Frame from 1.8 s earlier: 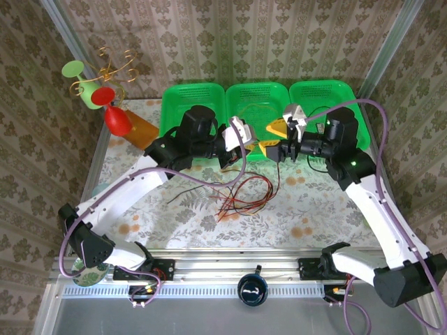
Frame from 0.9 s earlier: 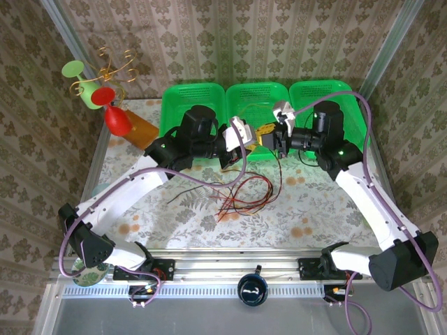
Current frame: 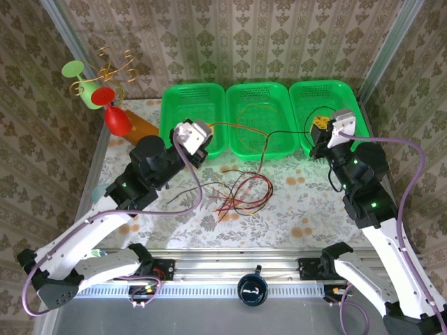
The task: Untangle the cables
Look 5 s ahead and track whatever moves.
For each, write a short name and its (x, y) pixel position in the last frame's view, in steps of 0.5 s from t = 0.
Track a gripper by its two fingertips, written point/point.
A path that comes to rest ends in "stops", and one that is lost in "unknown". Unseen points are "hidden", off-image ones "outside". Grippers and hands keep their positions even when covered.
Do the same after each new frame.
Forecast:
red cable: (252, 142) (230, 124) (192, 137) (154, 150) (155, 124) (191, 118) (195, 80) (210, 105) (225, 129) (205, 120) (185, 110)
black cable: (275, 144) (293, 133) (315, 153) (336, 174) (326, 175) (320, 185) (319, 184) (318, 183) stops
robot's left gripper: (211, 127)/(211, 127) (168, 113)/(168, 114) (119, 118)/(119, 118) (94, 127)/(94, 127) (129, 112)/(130, 112) (152, 79)/(152, 79) (160, 36)/(161, 36) (168, 22)/(168, 22) (193, 65)/(193, 66) (159, 12)/(159, 12) (166, 43)/(166, 43)
robot's right gripper: (317, 118)/(317, 118) (347, 120)/(348, 120) (387, 130)/(387, 131) (412, 151)/(412, 152) (392, 143)/(392, 144) (381, 139)/(381, 139) (379, 136)/(380, 136) (377, 133)/(377, 133) (377, 130)/(378, 131) stops

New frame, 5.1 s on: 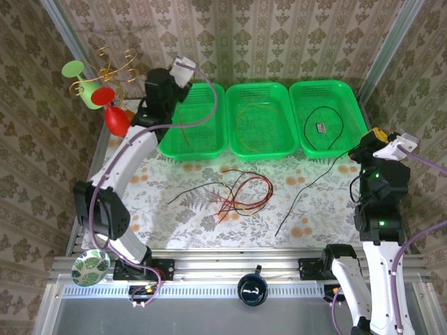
red cable: (181, 108) (191, 116) (198, 122) stops
black cable: (317, 180) (317, 179) (318, 173) (336, 138) (360, 90) (357, 76) (346, 71) (347, 59) (339, 81) (332, 101) (329, 119)
robot's left gripper: (177, 69)/(177, 69) (191, 133)/(192, 133) (179, 119)/(199, 127) (178, 115)/(201, 123) (196, 139)/(218, 149) (195, 152)/(217, 161) (192, 158)/(214, 166) (190, 161)/(212, 168) (191, 163)/(213, 171) (189, 166)/(211, 173) (191, 168)/(213, 175)
robot's right gripper: (375, 129)/(375, 129) (375, 128)/(375, 129) (378, 122)/(379, 122) (388, 82)/(389, 82) (425, 10)/(426, 10) outside outside outside outside (340, 44)/(340, 44) (328, 97)/(329, 97)

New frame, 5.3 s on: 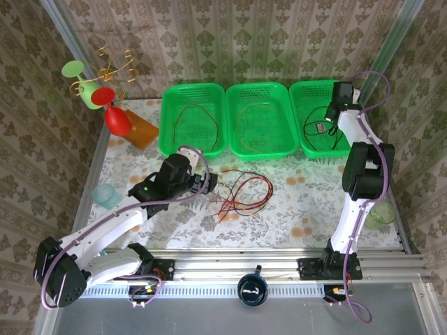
robot's left gripper: (191, 167)/(213, 175) (192, 169)/(215, 177) (192, 170)/(215, 178) (193, 171)/(215, 178) (196, 174)/(218, 182) (191, 179)/(214, 184) (180, 184)/(202, 182) (171, 191)/(190, 185) (170, 195)/(188, 189) stops
robot's right gripper: (341, 115)/(342, 115) (332, 132)/(335, 133) (327, 118)/(348, 126) (332, 101)/(357, 111) (290, 156)/(313, 161) (256, 189)/(272, 188) (230, 202)/(239, 194) (220, 204)/(223, 196) (211, 198)/(213, 194) (212, 196)/(212, 196) (214, 191)/(214, 190)

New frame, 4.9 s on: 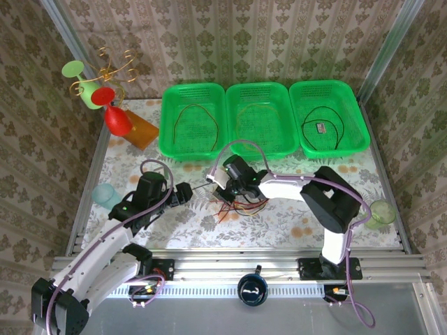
red cable: (246, 195) (246, 195) (246, 195) (249, 191) (255, 183) (262, 174) (262, 173) (259, 178) (255, 183) (252, 183) (230, 170)
red cable: (245, 193) (246, 193) (246, 193) (249, 189) (256, 181) (263, 172) (264, 172) (260, 177) (256, 182) (258, 182) (250, 169)
robot's left gripper: (169, 195)/(188, 189) (170, 196)/(189, 189) (170, 195)/(189, 189) (170, 191)/(189, 186) (173, 189)/(192, 185) (174, 184)/(193, 180) (203, 161)/(221, 163) (240, 151)/(253, 155) (252, 149)/(260, 151) (250, 147)/(250, 147) (198, 136)/(198, 136)
robot's right gripper: (214, 193)/(214, 193) (212, 196)/(216, 187) (214, 193)/(214, 193) (222, 174)/(222, 174) (238, 138)/(239, 137) (262, 111)/(262, 111) (260, 141)/(260, 141) (262, 143)/(263, 143) (261, 143)/(262, 143) (265, 143)/(266, 142) (295, 137)/(295, 137)

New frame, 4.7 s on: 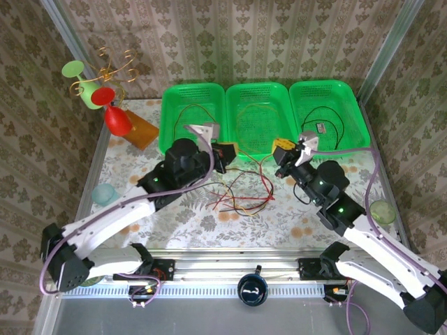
red cable: (251, 183) (217, 161) (204, 162) (165, 172) (164, 176) (174, 178) (197, 142) (190, 87) (182, 73) (189, 114) (195, 128)
red cable: (259, 181) (244, 161) (262, 161) (297, 170) (314, 174) (325, 176) stops
robot's left gripper: (236, 145)/(236, 145) (174, 137)/(174, 137) (131, 147)/(131, 147) (97, 159)/(97, 159) (87, 164)/(87, 164) (136, 134)/(137, 134) (161, 85)/(161, 85) (165, 16)/(165, 16) outside (195, 108)/(195, 108) (199, 133)/(199, 133)
robot's right gripper: (275, 141)/(276, 141) (303, 136)/(304, 136) (336, 136)/(337, 136) (376, 155)/(377, 156) (385, 162)/(385, 163) (378, 159)/(378, 159) (373, 157)/(374, 158) (369, 156)/(369, 157) (369, 155)/(369, 156) (367, 154)/(367, 154) (365, 153)/(366, 154)

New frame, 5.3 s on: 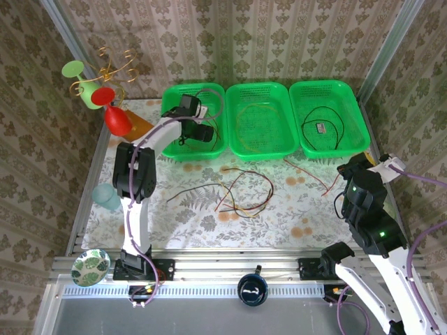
red cable: (323, 175) (321, 173) (320, 150) (279, 108) (239, 66) (217, 73) (207, 112) (198, 136) (193, 137) (190, 137) (193, 133)
robot's left gripper: (193, 131)/(208, 135) (184, 107)/(205, 113) (195, 145)/(214, 153) (192, 171)/(211, 177) (193, 188)/(212, 193) (195, 194)/(214, 199) (189, 194)/(208, 198) (189, 194)/(208, 199) (188, 196)/(208, 200) stops
robot's right gripper: (364, 153)/(364, 153) (364, 148)/(365, 148) (348, 113)/(348, 113) (309, 42)/(309, 42) outside outside (198, 102)/(199, 102) (176, 106)/(176, 106) (153, 99)/(153, 99) (173, 134)/(174, 134) (186, 123)/(187, 123)

